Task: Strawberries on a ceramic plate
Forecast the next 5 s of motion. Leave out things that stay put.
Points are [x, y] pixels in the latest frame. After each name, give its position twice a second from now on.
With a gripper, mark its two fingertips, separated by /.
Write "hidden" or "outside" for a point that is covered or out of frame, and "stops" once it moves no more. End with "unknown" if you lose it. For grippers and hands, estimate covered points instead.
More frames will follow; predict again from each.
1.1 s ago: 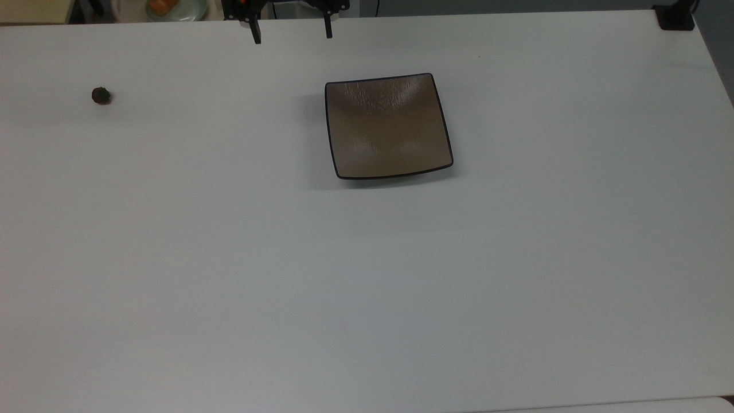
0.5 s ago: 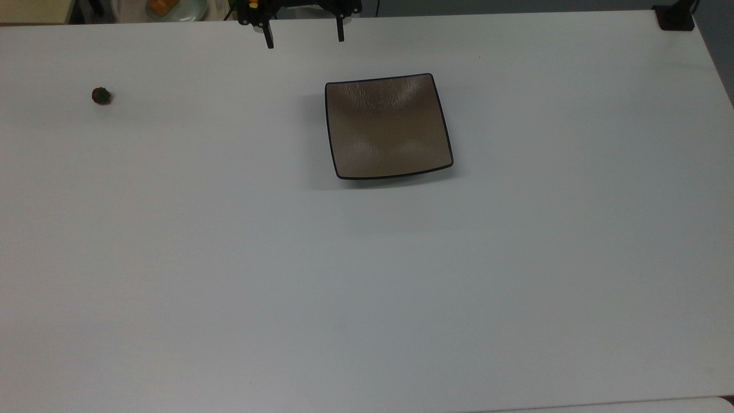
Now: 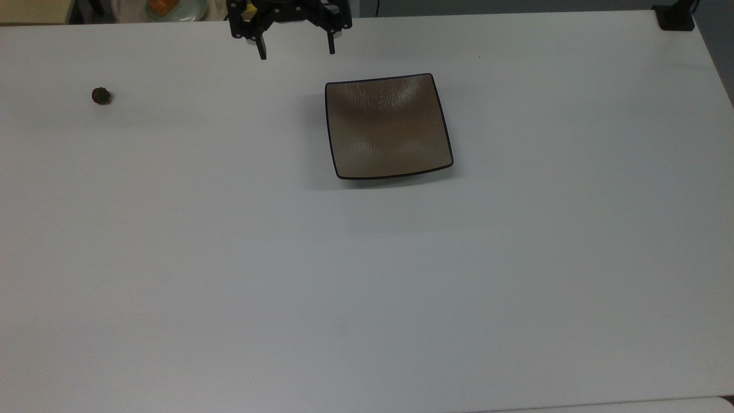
red strawberry: [101, 96] [101, 96] [101, 96] [101, 96] [101, 96] [101, 96] [101, 96] [101, 96] [100, 96] [104, 96] [130, 77]
gripper: [268, 51]/[329, 43] [207, 60]/[264, 44] [169, 76]/[220, 52] [135, 71]/[181, 43] [124, 95]/[164, 67] [95, 97]/[134, 71] [78, 100]/[115, 74] [87, 100]/[113, 82] [95, 97]/[108, 87] [99, 97]/[112, 87] [116, 74]/[129, 63]

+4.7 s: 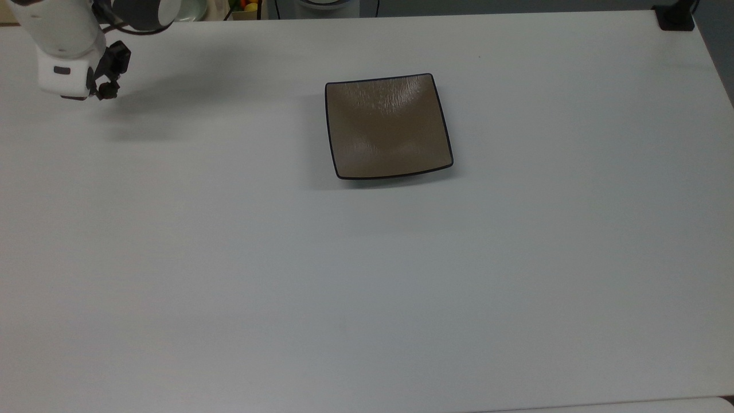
red strawberry: [107, 91] [144, 68] [209, 65] [284, 75] [331, 93] [370, 113] [370, 124] [370, 133] stops
gripper: [103, 91]/[116, 81] [135, 68]/[150, 57] [200, 64]/[215, 53] [279, 71]/[295, 61] [333, 75]/[349, 67] [361, 103]/[376, 96] [370, 111]/[389, 104] [359, 113]/[403, 96] [328, 55]/[383, 45] [269, 14]/[330, 11] [268, 38]/[330, 33]

